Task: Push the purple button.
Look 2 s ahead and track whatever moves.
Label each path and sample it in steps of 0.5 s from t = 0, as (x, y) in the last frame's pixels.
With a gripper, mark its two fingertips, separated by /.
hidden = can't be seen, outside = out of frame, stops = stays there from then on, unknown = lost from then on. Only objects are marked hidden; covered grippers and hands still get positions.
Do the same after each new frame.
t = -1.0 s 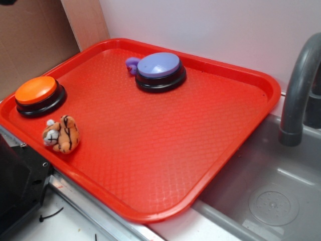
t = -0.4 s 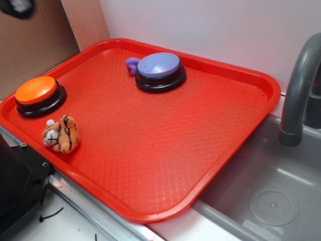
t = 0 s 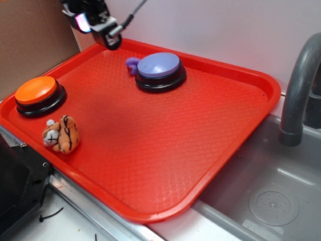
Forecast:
robot's right gripper: (99, 32)/(121, 44) (135, 48)/(156, 58) (147, 55)/(167, 67) (135, 49)/(155, 61) (120, 27)/(143, 37)

